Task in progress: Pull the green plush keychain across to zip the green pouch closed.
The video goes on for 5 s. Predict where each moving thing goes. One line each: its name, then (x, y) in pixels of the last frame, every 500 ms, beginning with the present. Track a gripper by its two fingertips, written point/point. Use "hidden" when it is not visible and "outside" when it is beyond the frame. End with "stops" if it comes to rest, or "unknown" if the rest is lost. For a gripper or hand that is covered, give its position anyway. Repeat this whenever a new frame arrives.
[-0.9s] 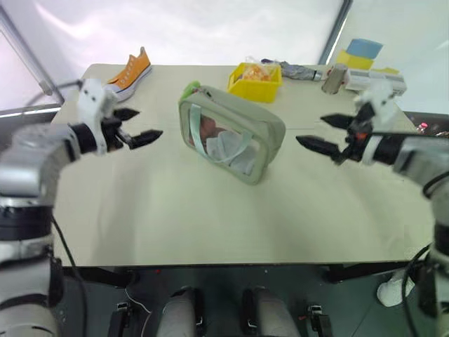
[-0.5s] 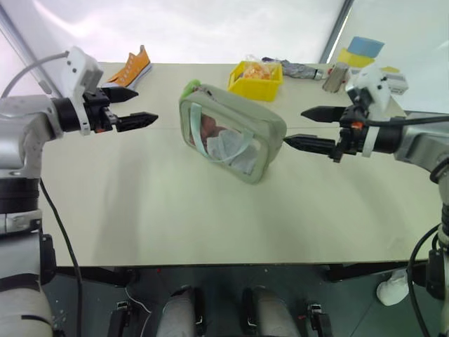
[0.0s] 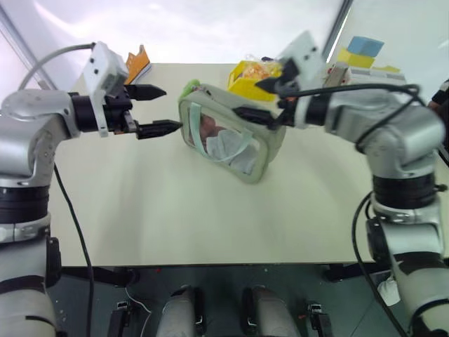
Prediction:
green pouch with clear window: (232, 133) (228, 133) (227, 137) (225, 147) (223, 156) stops
green plush keychain: (190, 91) (188, 91) (177, 110) (168, 126) (164, 133) (164, 136) (176, 131) (189, 125) (199, 124) (206, 124) (207, 125)
left gripper: (167, 93)/(183, 124) (169, 104)/(187, 137) (154, 100)/(175, 133) (146, 99)/(167, 131) (140, 106)/(161, 135) (137, 110)/(156, 134) (160, 110)/(172, 127) (183, 110)/(188, 121) (195, 117)/(196, 127) (167, 125)/(178, 152) (169, 139)/(179, 162)
right gripper: (255, 84)/(232, 110) (239, 107)/(229, 120) (237, 124)/(234, 130) (240, 132)/(237, 139) (260, 130)/(257, 147) (275, 134)/(272, 158) (270, 137)/(267, 155) (265, 141)/(261, 151) (261, 142)/(257, 149) (262, 138)/(257, 145) (244, 131)/(240, 143)

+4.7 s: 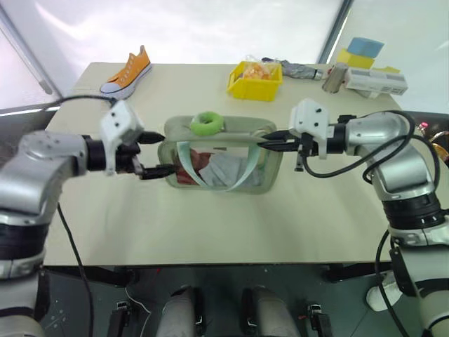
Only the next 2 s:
green plush keychain: (207, 124) (207, 125) (208, 126) (216, 118) (282, 123)
left gripper: (166, 138)/(180, 168) (170, 140)/(179, 159) (175, 142)/(178, 150) (176, 143)/(179, 148) (180, 144)/(183, 149)
right gripper: (261, 137)/(256, 144) (233, 127)/(229, 143) (204, 116)/(203, 141) (211, 114)/(213, 127) (281, 120)/(279, 128)

